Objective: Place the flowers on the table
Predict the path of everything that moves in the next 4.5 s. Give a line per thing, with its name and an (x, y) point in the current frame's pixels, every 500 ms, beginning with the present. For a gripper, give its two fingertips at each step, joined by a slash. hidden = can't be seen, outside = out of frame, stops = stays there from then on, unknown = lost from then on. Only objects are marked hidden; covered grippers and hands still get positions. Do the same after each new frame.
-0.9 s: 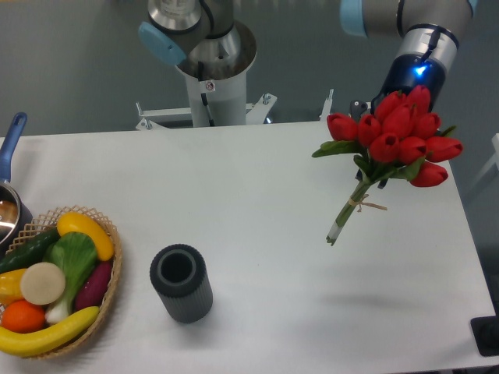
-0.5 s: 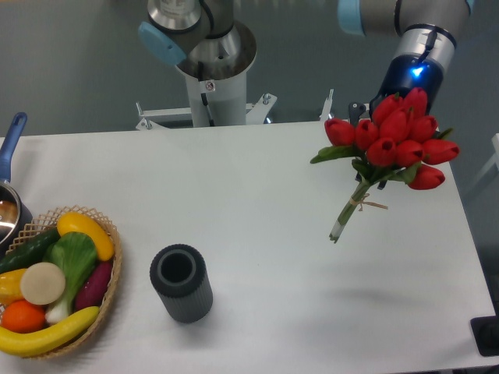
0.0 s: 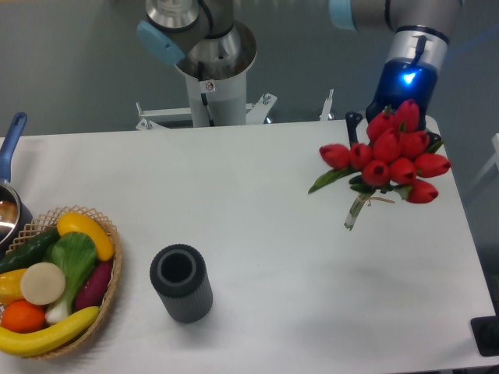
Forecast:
red tulip bouquet: (384, 163) (354, 195) (332, 221) (316, 242) (308, 253) (307, 260) stops
gripper: (385, 191)/(362, 184) (365, 205)/(344, 201) (349, 220)/(331, 216) (339, 231)/(324, 225) (326, 244)/(312, 237) (327, 250)/(304, 237) (337, 245)/(301, 227) (383, 216)/(336, 204) (401, 165)/(358, 145) (416, 130)/(380, 106)

